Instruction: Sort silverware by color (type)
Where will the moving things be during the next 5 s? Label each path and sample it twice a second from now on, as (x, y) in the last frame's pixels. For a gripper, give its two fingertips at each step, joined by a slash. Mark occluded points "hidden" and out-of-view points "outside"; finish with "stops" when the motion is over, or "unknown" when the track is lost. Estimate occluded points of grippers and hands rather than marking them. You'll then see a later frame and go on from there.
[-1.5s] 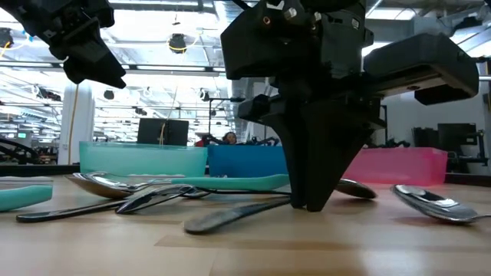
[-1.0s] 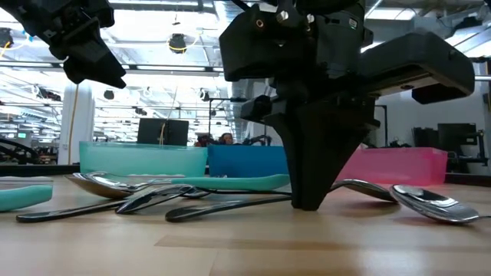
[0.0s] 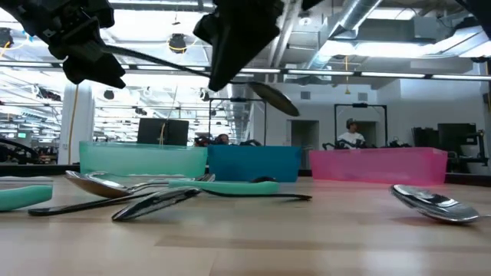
black metal spoon: (209, 77) (224, 91) (239, 106) (253, 120) hidden hidden hidden hidden hidden hidden hidden
robot's left gripper: (124, 85)/(123, 75) (124, 85)/(123, 75) (125, 85)/(125, 75) (125, 85)/(125, 75) (125, 85)/(125, 75) (125, 85)/(125, 75) (125, 85)/(125, 75) (125, 85)/(125, 75) (125, 85)/(125, 75) (103, 112)/(98, 105) (51, 160)/(45, 159)
robot's right gripper: (222, 88)/(220, 89) (228, 110)/(228, 110) (239, 120)/(241, 121) (252, 124)/(254, 124) (255, 147)/(257, 147) (255, 160)/(257, 160) (258, 168)/(260, 168) (256, 168)/(260, 168) (247, 149)/(255, 151) (278, 65)/(283, 71) outside/(326, 7)

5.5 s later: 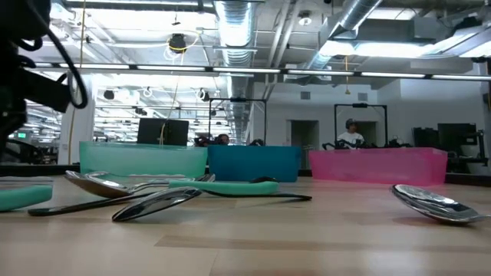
grey-handled spoon: (11, 182) (11, 182) (10, 182) (51, 112) (92, 43) (129, 2) (160, 5) (192, 7) (203, 11) (209, 16) (215, 21)
robot's left gripper: outside outside outside (97, 81)/(97, 81) outside outside outside outside outside outside (212, 15)/(209, 2)
robot's right gripper: outside/(330, 3) (331, 5)/(332, 12) outside/(322, 6) outside outside outside outside outside outside outside outside

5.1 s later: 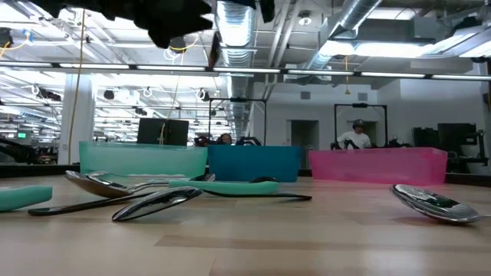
grey-handled spoon: (216, 21) (239, 58) (288, 102) (333, 124) (367, 129) (374, 150) hidden hidden hidden hidden hidden
robot's left gripper: (210, 25)/(209, 12) (202, 52)/(204, 42) (200, 58)/(201, 48) (197, 65)/(199, 54) (197, 65)/(199, 55) (195, 69)/(197, 58) (194, 70)/(196, 60) (194, 71)/(196, 60) (193, 72)/(195, 62) (181, 90)/(183, 83) (151, 127)/(155, 125)
robot's right gripper: outside (221, 43)/(223, 45) (273, 101)/(275, 101) (328, 122)/(330, 121) (360, 125)/(361, 124) (370, 155)/(371, 154) (363, 167)/(364, 166) (361, 174)/(362, 174) (357, 175)/(362, 173) (351, 149)/(358, 148) (344, 98)/(352, 103)

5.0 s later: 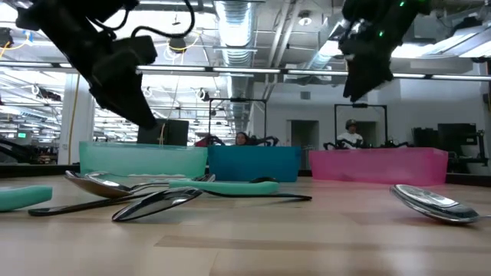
grey-handled spoon: (135, 178) (135, 178) (135, 178) (134, 178) (130, 180) (127, 181) (127, 181) (141, 153) (159, 118) (188, 56) (195, 26)
robot's left gripper: (151, 127)/(155, 125) (150, 147)/(152, 153) (146, 164)/(149, 171) (142, 179)/(145, 181) (136, 180)/(135, 182) (117, 184)/(114, 186) (105, 185)/(101, 188) (103, 187)/(103, 188) (132, 158)/(132, 158) (185, 64)/(185, 64) (199, 36)/(199, 36)
robot's right gripper: (344, 98)/(352, 103) (339, 81)/(344, 88) (339, 80)/(343, 88) (339, 80)/(344, 88) (339, 80)/(344, 88) (339, 80)/(343, 88) (339, 80)/(343, 88) (338, 79)/(342, 87) (334, 70)/(337, 79) (296, 41)/(299, 55) (257, 38)/(261, 53)

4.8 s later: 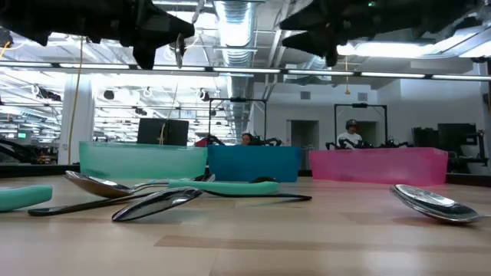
grey-handled spoon: (192, 23) (200, 31) (199, 30) (199, 30) (199, 31) (204, 43) (216, 72) (237, 84) (261, 85) (284, 82) (318, 99)
robot's left gripper: (194, 31)/(194, 31) (202, 38)/(202, 38) (202, 37)/(202, 37) (202, 37)/(202, 37) (202, 39)/(201, 38) (200, 58)/(197, 45) (190, 91)/(190, 80) (186, 100)/(188, 89) (183, 106)/(184, 95) (182, 107)/(184, 96) (180, 110)/(182, 100)
robot's right gripper: (278, 29)/(281, 45) (223, 24)/(231, 42) (189, 11)/(199, 35) (186, 21)/(192, 31) (189, 27)/(190, 28) (191, 39)/(192, 40) (203, 77)/(204, 78) (222, 98)/(223, 98) (257, 94)/(258, 94) (278, 91)/(279, 90) (319, 110)/(320, 109)

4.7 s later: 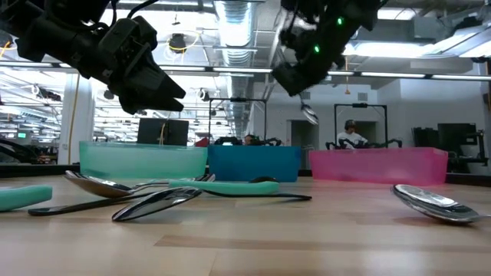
grey-handled spoon: (293, 82) (334, 111) (367, 137) (369, 147) (366, 151) (365, 151) (364, 151) (362, 152) (360, 153) (357, 155) hidden
robot's right gripper: (291, 95)/(292, 95) (343, 119)/(344, 118) (379, 137)/(380, 136) (374, 144)/(376, 143) (369, 147)/(370, 146) (369, 147)/(370, 146) (366, 149)/(367, 148) (365, 149)/(366, 148) (361, 149)/(362, 149) (357, 151)/(358, 150) (361, 164)/(363, 163)

